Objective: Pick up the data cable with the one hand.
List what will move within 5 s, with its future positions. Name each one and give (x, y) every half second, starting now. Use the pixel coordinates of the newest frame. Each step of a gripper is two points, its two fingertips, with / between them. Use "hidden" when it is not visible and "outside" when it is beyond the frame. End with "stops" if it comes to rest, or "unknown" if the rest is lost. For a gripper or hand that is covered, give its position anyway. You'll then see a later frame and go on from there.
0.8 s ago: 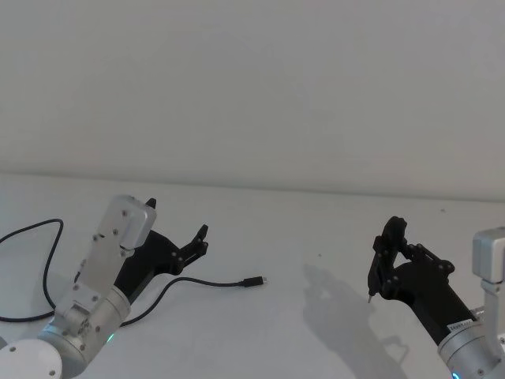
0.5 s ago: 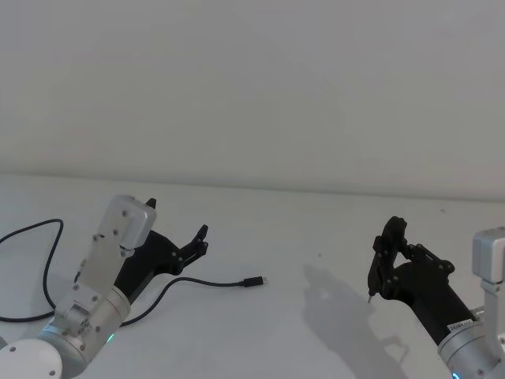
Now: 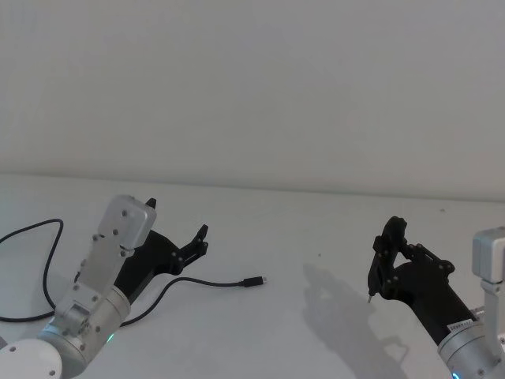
left gripper: (153, 199)/(206, 226) (153, 198)/(206, 225) (158, 197)/(209, 225) (167, 204)/(213, 235) (168, 216)/(211, 248) (165, 229)/(207, 260) (162, 242)/(202, 272) (161, 250)/(201, 280) (162, 257)/(202, 285) (165, 263)/(199, 288) (170, 269)/(192, 284)

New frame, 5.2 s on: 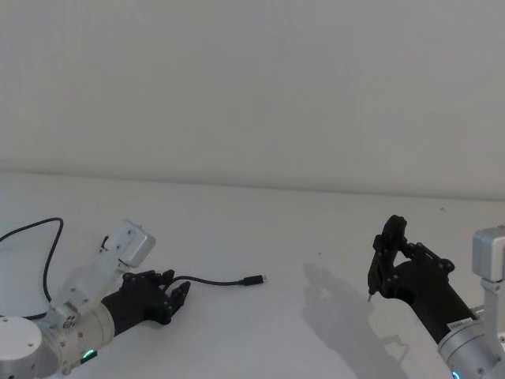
black electric screwdriver: (383, 254) (376, 248) (369, 242) (362, 236) (343, 224) (323, 212) (304, 200) (294, 206) (284, 212) (275, 216) (268, 219)
right gripper: (380, 236)/(395, 231) (373, 231)/(388, 226) (366, 226)/(381, 221) (359, 220)/(373, 216) (339, 208)/(353, 205) (319, 197)/(333, 193) (298, 185)/(312, 182) (289, 190)/(303, 187) (279, 196)/(293, 193) (269, 201)/(283, 197) (262, 203)/(276, 199)

